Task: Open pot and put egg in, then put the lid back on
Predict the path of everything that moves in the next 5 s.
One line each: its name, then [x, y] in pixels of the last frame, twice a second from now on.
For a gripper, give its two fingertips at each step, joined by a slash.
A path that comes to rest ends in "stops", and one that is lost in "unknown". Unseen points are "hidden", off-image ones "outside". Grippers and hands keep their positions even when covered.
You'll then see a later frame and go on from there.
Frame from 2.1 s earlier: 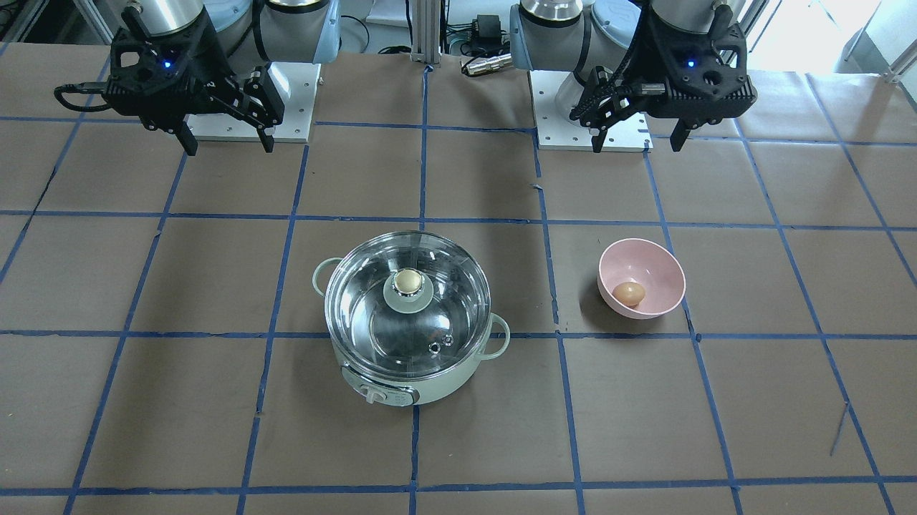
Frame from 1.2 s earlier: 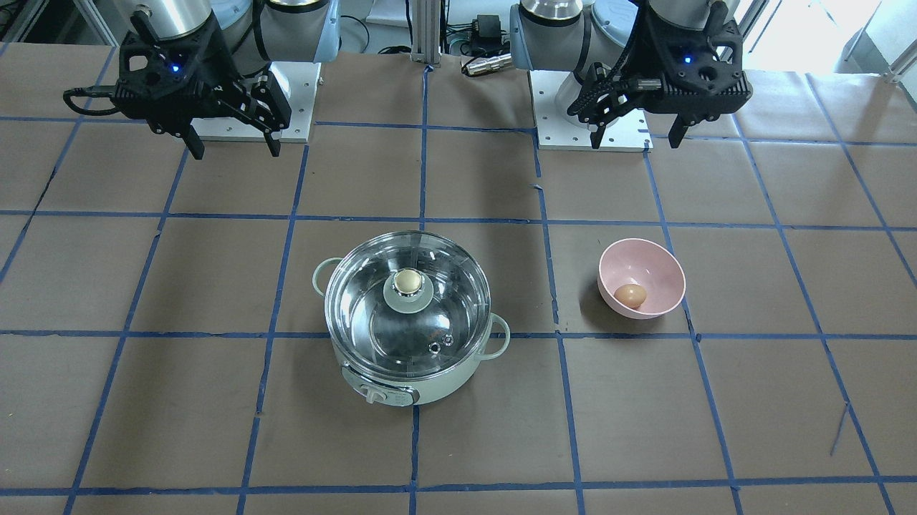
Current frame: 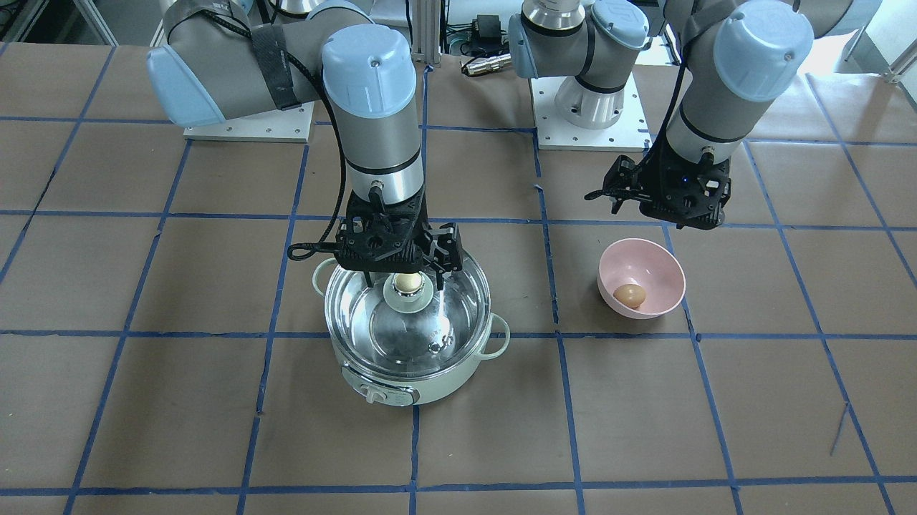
robot's left gripper: [673, 224]/[614, 211] [685, 256]/[631, 236] [678, 272]/[628, 248] [671, 280]/[625, 251] [669, 283]/[625, 251] [663, 283]/[619, 254] [661, 284]/[618, 255] [657, 293]/[620, 258] [657, 298]/[623, 262] stops
robot's right gripper: [435, 285]/[371, 281] [431, 292]/[373, 288] [426, 293]/[376, 288] [421, 292]/[380, 288] [420, 291]/[384, 288] [420, 291]/[388, 288] [424, 291]/[392, 287] [419, 290]/[386, 286] stops

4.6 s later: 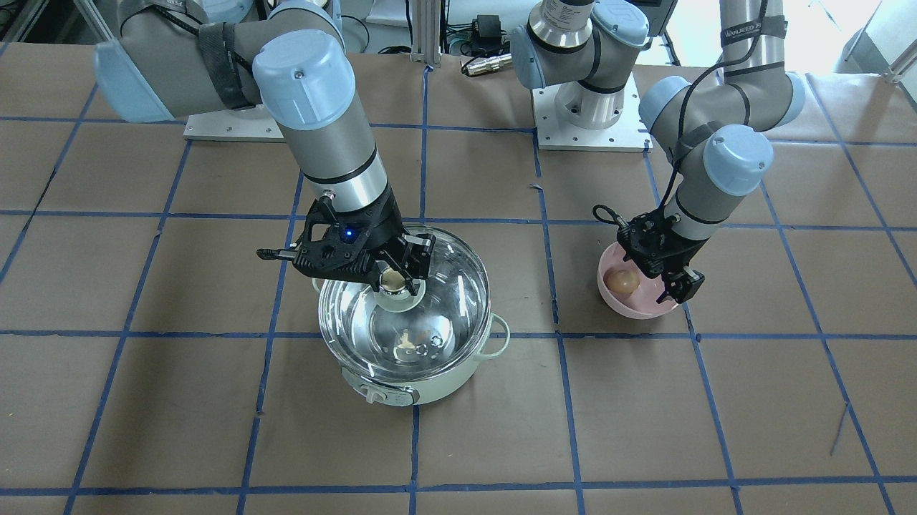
glass pot lid: [403, 300] [396, 299] [390, 298] [376, 296] [352, 290] [323, 282] [299, 274] [282, 265] [264, 256] [265, 246] [266, 236]
robot's left gripper: [656, 300]/[626, 262] [655, 305]/[627, 266] [652, 309]/[626, 268] [646, 310]/[623, 270] [634, 312]/[612, 271] stops
robot's right gripper: [411, 290]/[378, 286] [413, 287]/[381, 283] [406, 289]/[374, 284] [374, 283]/[343, 277] [350, 279]/[321, 272] [307, 268]/[280, 260] [286, 265]/[260, 257] [254, 257]/[228, 251] [248, 243]/[222, 238] [250, 223]/[223, 219] [251, 214]/[224, 211]

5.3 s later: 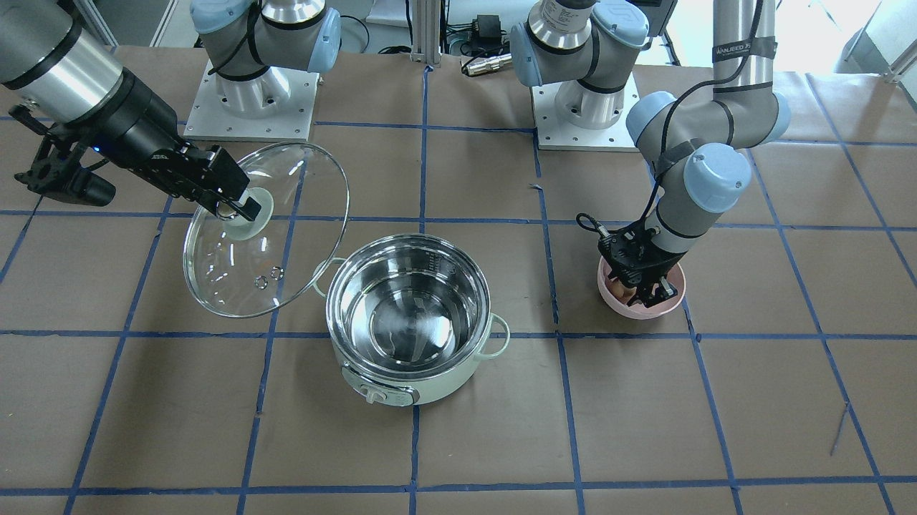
brown egg: [625, 289] [626, 288] [628, 287] [629, 286] [616, 278] [603, 270] [582, 266] [525, 280] [468, 294] [438, 309] [423, 322]
robot's left gripper: [629, 305]/[609, 277] [626, 301]/[612, 282] [628, 301]/[615, 282] [631, 299]/[617, 280] [640, 287]/[625, 268] [639, 273]/[620, 255] [592, 278]/[568, 262] [519, 275]/[493, 262] [468, 302]/[441, 291] [444, 319]/[417, 309] [427, 339]/[400, 328]

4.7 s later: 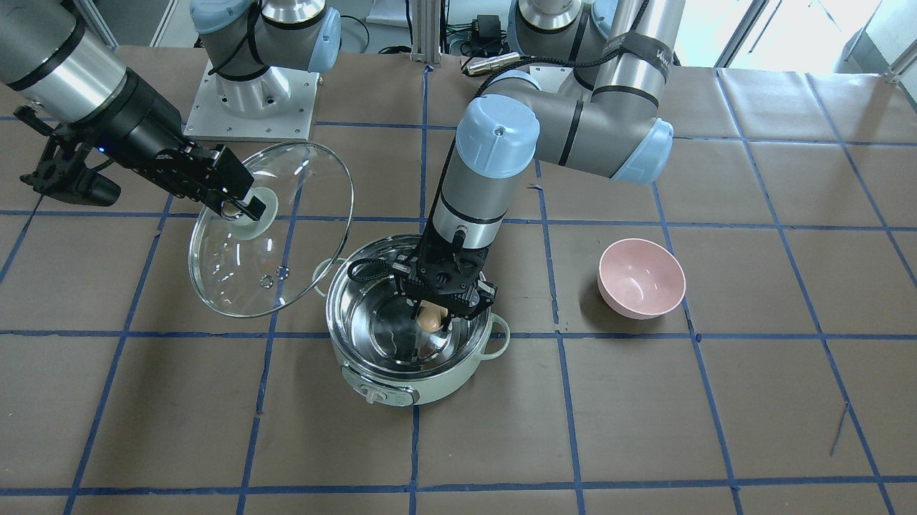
glass pot lid: [272, 229] [268, 229] [263, 229] [254, 228] [257, 224] [284, 219] [352, 241] [406, 266] [405, 279] [404, 291] [404, 301]
brown egg: [430, 316] [418, 326] [407, 336] [396, 347] [387, 355] [381, 355] stops
robot's left gripper: [439, 326]/[411, 316] [418, 342]/[391, 331] [407, 351]/[381, 339] [409, 353]/[379, 340] [434, 344]/[376, 320] [526, 294]/[459, 276] [596, 202]/[526, 188] [632, 149]/[558, 135] [671, 143]/[597, 135] [684, 143]/[608, 136] [681, 145]/[604, 137]
robot's right gripper: [258, 211]/[231, 209] [258, 212]/[231, 209] [256, 212]/[229, 209] [240, 209]/[212, 206] [240, 207]/[212, 203] [277, 202]/[248, 199] [330, 211]/[300, 207] [430, 261]/[400, 256] [438, 277]/[408, 274] [418, 286]/[389, 281] [397, 291]/[367, 285]

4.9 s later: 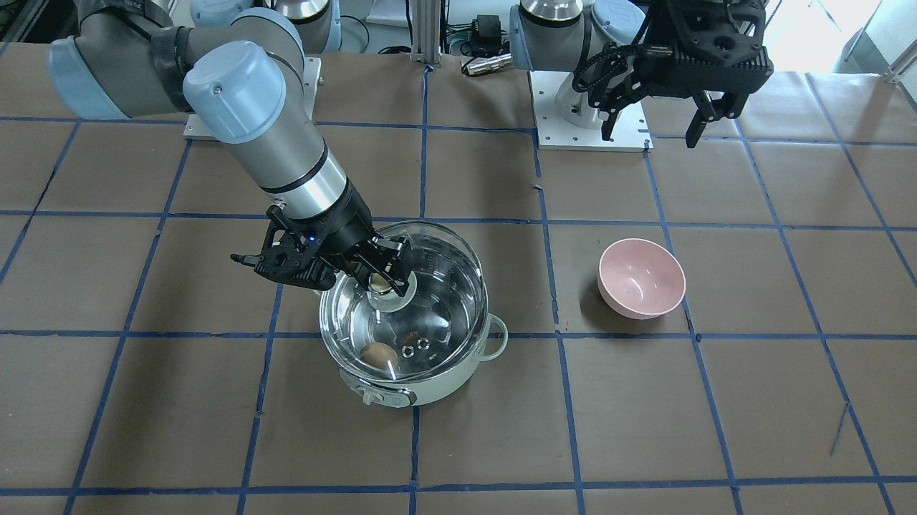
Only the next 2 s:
robot's right gripper: [400, 290]/[370, 285] [395, 291]/[366, 285] [397, 289]/[366, 282] [400, 288]/[356, 278] [333, 260]/[278, 252]

